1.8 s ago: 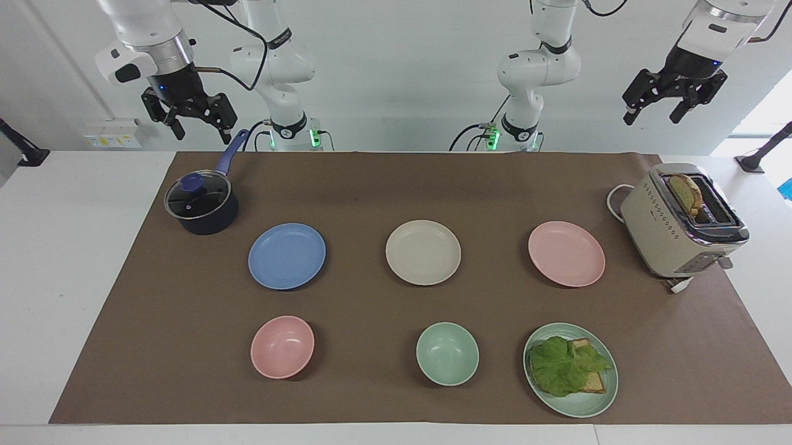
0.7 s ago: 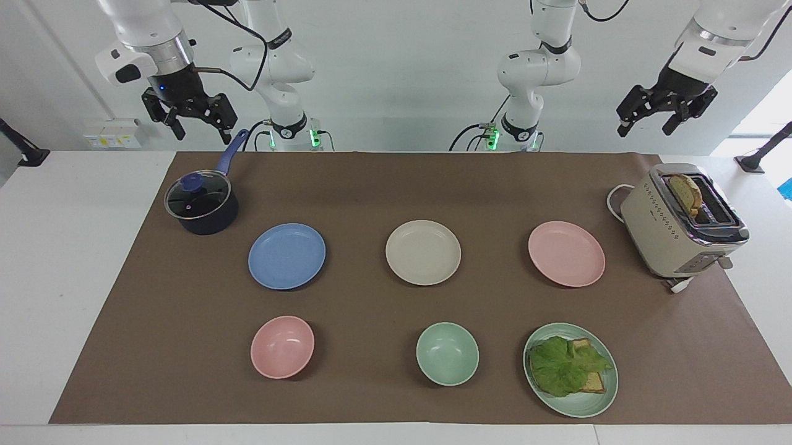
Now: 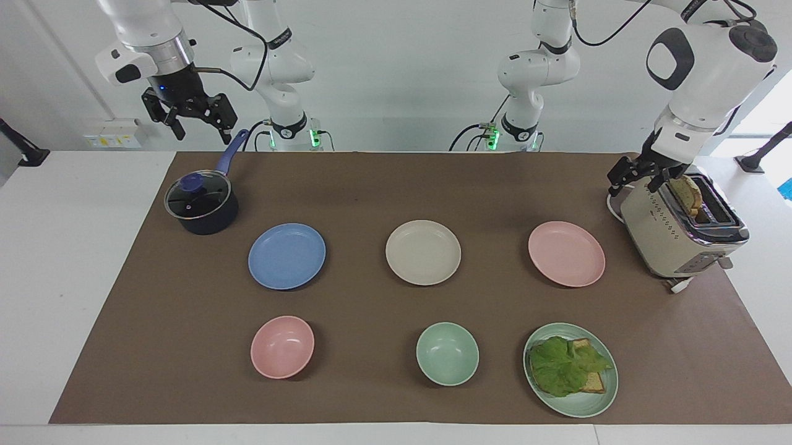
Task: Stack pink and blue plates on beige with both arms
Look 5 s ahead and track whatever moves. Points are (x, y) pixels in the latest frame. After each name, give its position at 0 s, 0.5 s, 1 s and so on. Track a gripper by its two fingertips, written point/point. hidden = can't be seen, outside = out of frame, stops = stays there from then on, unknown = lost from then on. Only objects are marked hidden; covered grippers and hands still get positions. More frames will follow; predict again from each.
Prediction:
pink plate: (567, 253) (567, 253) (567, 253) (567, 253) (567, 253) (567, 253) (566, 253) (564, 255) (558, 243) (516, 238) (473, 234)
robot's left gripper: (614, 193)/(650, 189) (599, 215)/(633, 212) (592, 237)/(623, 233) (584, 247)/(614, 244) (588, 249)/(604, 247) (590, 249)/(600, 248) (590, 249)/(598, 248) (593, 248)/(595, 248) (592, 233)/(594, 233) (558, 227)/(560, 227) (510, 224)/(511, 224)

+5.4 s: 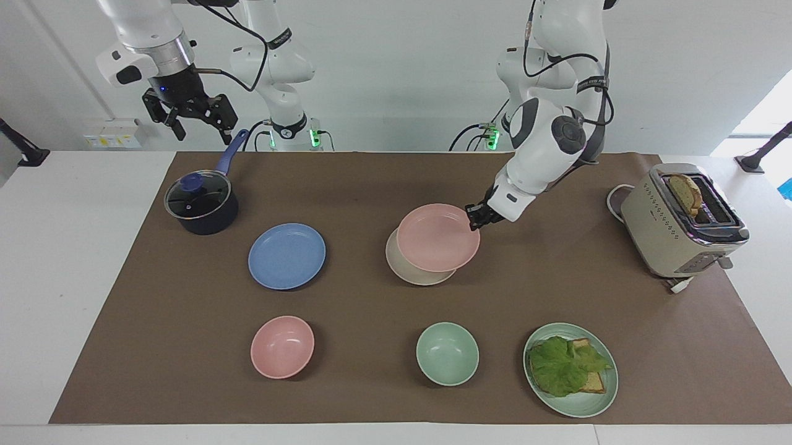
pink plate: (438, 237) (426, 246) (426, 249) stops
blue plate: (287, 256) (287, 256) (287, 256) (287, 256) (287, 256) (287, 256) (287, 256) (287, 256) (287, 256) (291, 248) (326, 237)
robot's left gripper: (473, 228)/(475, 228) (459, 237)/(460, 236) (456, 238)/(464, 237) (451, 240)/(476, 237) (511, 245)/(543, 241) (574, 237)/(608, 233) (605, 209)/(644, 205) (614, 189)/(655, 186) (616, 183)/(657, 180) stops
robot's right gripper: (184, 137)/(227, 141) (184, 137)/(227, 141) (184, 137)/(227, 141) (185, 136)/(228, 141) (193, 153)/(235, 157) (219, 217)/(256, 219) (233, 250)/(267, 250) (233, 256)/(265, 254) (248, 257)/(259, 256) (251, 250)/(253, 249) (280, 233)/(283, 233)

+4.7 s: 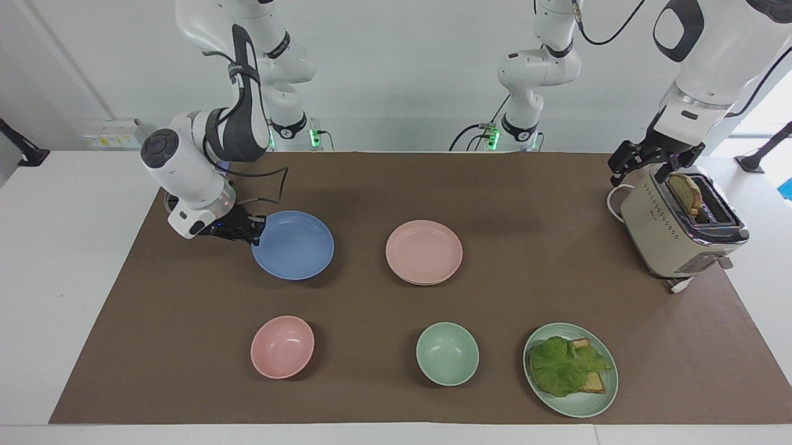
blue plate: (292, 245) (343, 234) (409, 235) (421, 240) (426, 244) (425, 247) stops
robot's right gripper: (253, 244)/(255, 244) (304, 235)/(306, 234) (369, 236)/(371, 236) (390, 242)/(392, 241) (389, 249)/(391, 248) (389, 250)/(391, 249) (387, 253)/(392, 251) (375, 258)/(401, 251) (309, 261)/(347, 254) (245, 226)/(287, 224) (203, 182)/(246, 184)

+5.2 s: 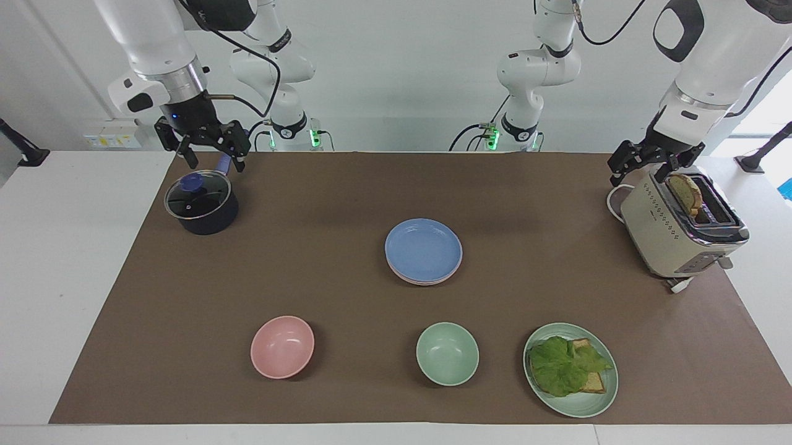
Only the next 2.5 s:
robot's right gripper: (196, 166)/(240, 169) (171, 141)/(213, 146) stops

